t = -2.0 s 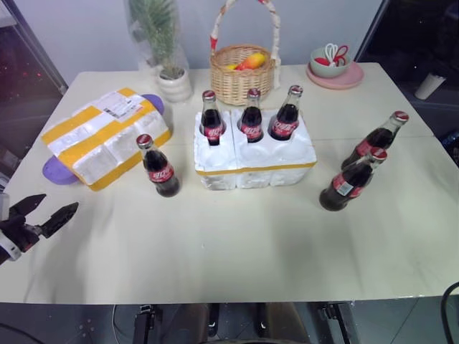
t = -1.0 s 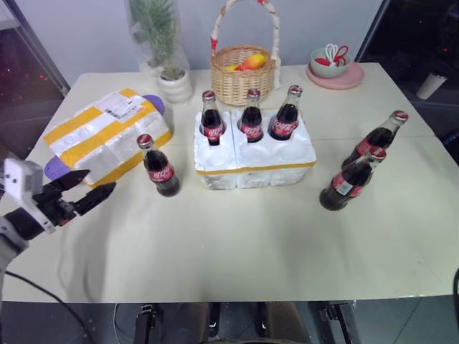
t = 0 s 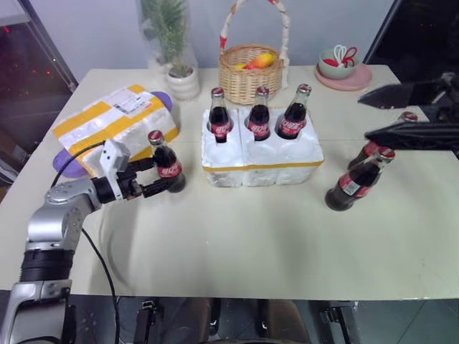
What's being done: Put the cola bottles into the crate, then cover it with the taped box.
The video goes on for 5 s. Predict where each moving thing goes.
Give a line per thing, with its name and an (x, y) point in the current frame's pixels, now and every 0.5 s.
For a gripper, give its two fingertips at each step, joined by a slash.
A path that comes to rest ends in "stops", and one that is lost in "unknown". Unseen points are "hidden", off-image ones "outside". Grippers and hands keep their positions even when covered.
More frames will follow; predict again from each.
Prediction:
glass cola bottle: (167, 163) (165, 163) (158, 155) (207, 73) (230, 95) (224, 119) (223, 132) (223, 140) (222, 144) stops
left gripper: (162, 158)/(177, 179) (165, 157)/(181, 173) (159, 151)/(175, 164) (209, 74)/(224, 94) (231, 93)/(245, 115) (225, 117)/(237, 138) (224, 129)/(235, 149) (217, 126)/(226, 147) (202, 118)/(204, 145) (195, 122)/(190, 155) (202, 128)/(197, 161)
right gripper: (357, 100)/(364, 135) (348, 110)/(351, 145) (342, 113)/(344, 148) (346, 116)/(345, 152) (348, 120)/(344, 154) (348, 119)/(341, 150) (347, 117)/(338, 149) (345, 119)/(334, 150) (347, 141)/(330, 169) (359, 177)/(334, 195) (377, 187)/(344, 189)

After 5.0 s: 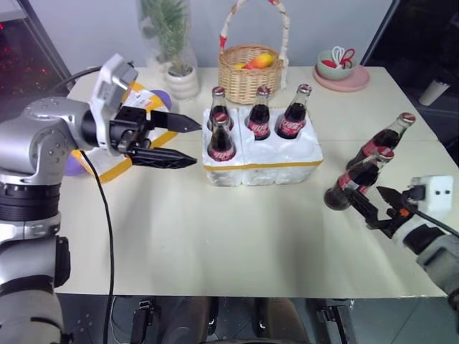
glass cola bottle: (355, 182) (359, 180) (370, 90) (289, 107) (262, 133) (265, 143) (257, 141) stops
glass cola bottle: (375, 145) (375, 145) (375, 145) (375, 145) (375, 145) (375, 145) (375, 145) (375, 145) (367, 138) (332, 94) (298, 127)
left gripper: (202, 128)/(197, 161) (207, 130)/(202, 164) (207, 129)/(202, 165) (204, 127)/(202, 162) (204, 128)/(203, 164) (207, 128)/(204, 163) (211, 125)/(207, 161) (214, 123)/(210, 160) (213, 122)/(210, 158) (210, 122)/(209, 158) (204, 118)/(204, 155)
right gripper: (377, 187)/(344, 189) (366, 179)/(336, 179) (364, 99)/(339, 100) (290, 110)/(267, 116) (265, 135)/(243, 146) (323, 127)/(296, 139) (397, 151)/(364, 150) (385, 145)/(356, 147) (369, 133)/(346, 133) (327, 91)/(304, 95) (297, 126)/(276, 138)

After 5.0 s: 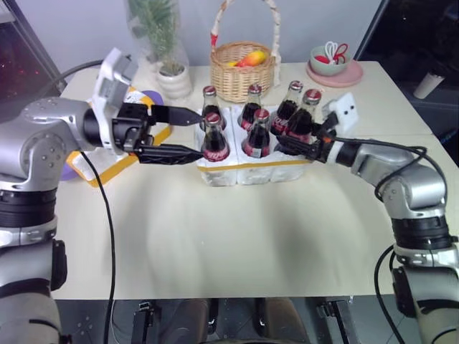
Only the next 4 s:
glass cola bottle: (298, 127) (293, 136) (291, 140) (291, 140) (291, 140) (291, 140) (291, 140) hidden hidden
white foam box with yellow tape: (107, 134) (107, 134) (107, 134) (107, 134) (107, 134) (115, 117) (219, 61) (254, 83) (262, 111)
left gripper: (204, 118)/(204, 155) (117, 130)/(136, 162) (40, 161)/(67, 190) (60, 158)/(75, 178) (66, 163)/(71, 171) (66, 145)/(71, 152) (134, 67)/(137, 78) (163, 78)/(163, 95) (164, 100)/(159, 129)
right gripper: (297, 126)/(276, 138) (359, 95)/(339, 112) (383, 107)/(371, 131) (364, 118)/(363, 156) (371, 104)/(370, 145) (382, 98)/(377, 135) (377, 102)/(371, 137) (375, 105)/(367, 139) (373, 109)/(364, 141)

